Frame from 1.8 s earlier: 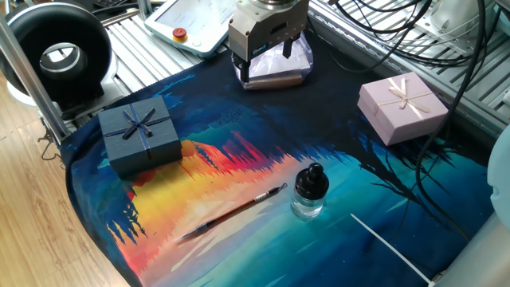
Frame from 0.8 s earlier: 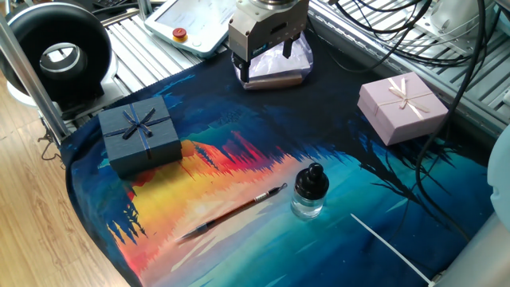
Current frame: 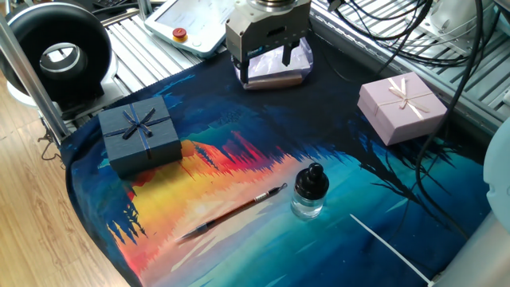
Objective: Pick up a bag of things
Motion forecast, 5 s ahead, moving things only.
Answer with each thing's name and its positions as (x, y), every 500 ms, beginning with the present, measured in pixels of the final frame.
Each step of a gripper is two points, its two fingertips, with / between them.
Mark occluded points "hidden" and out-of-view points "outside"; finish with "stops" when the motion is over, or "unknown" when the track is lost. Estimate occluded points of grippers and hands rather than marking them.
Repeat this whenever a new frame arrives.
gripper: (265, 74)/(268, 73) (265, 75)/(268, 74) (267, 75)/(270, 74) (269, 76)/(271, 75) (269, 76)/(271, 75) (268, 77)/(271, 76) (270, 80)/(273, 79) (270, 81)/(273, 80) (270, 79)/(272, 78) (260, 61)/(262, 60) (255, 51)/(258, 50)

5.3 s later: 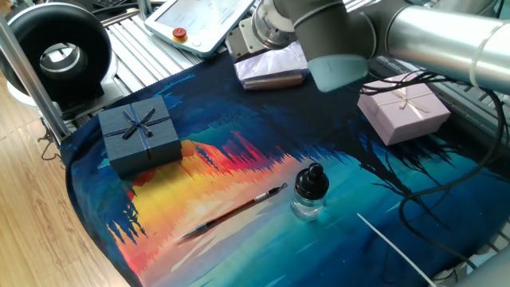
gripper: (254, 50)/(257, 49) (242, 57)/(244, 56) (234, 59)/(237, 58) (246, 64)/(249, 63) (254, 73)/(257, 72) (264, 75)/(266, 73) (263, 67)/(266, 65) (259, 74)/(262, 72) (264, 64)/(266, 63) (275, 48)/(278, 48) (277, 32)/(284, 31)

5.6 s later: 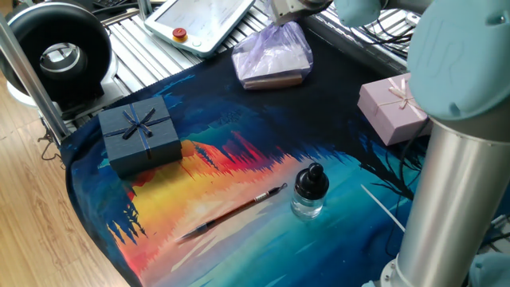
gripper: (282, 23)/(296, 20) (279, 20)/(301, 17) (278, 18)/(293, 17) (285, 23)/(299, 18) (294, 24)/(307, 17) (283, 23)/(304, 14) (276, 27)/(296, 20) (274, 23)/(295, 18) (272, 18)/(292, 15) (271, 19)/(291, 17) (267, 21)/(287, 20)

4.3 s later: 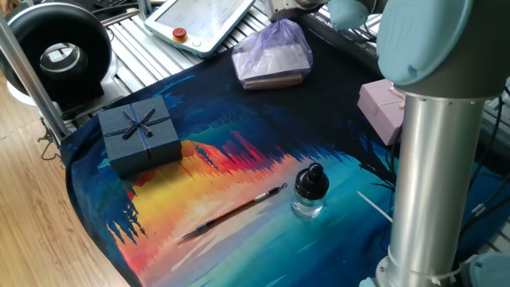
gripper: (271, 19)/(292, 17) (268, 20)/(288, 18) (266, 27)/(286, 25) (266, 28)/(286, 27) (264, 26)/(284, 25) (263, 33)/(283, 32) (268, 36)/(281, 36) (276, 36)/(278, 36) (278, 35)/(280, 35) (278, 28)/(280, 28) (275, 10)/(277, 10)

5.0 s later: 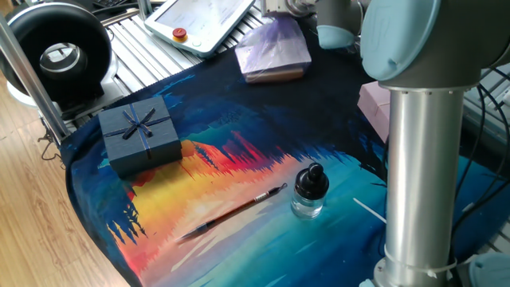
purple plastic bag with items: (273, 52) (273, 48) (273, 46) (269, 40) (268, 36) (265, 34) (264, 33) (262, 33) (261, 33) stops
gripper: (275, 10)/(277, 10) (274, 3)/(276, 2) outside outside outside outside outside outside outside outside outside

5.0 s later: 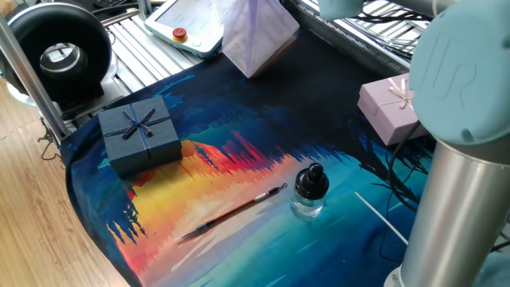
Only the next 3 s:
purple plastic bag with items: (258, 33) (250, 30) (248, 23) (242, 16) stops

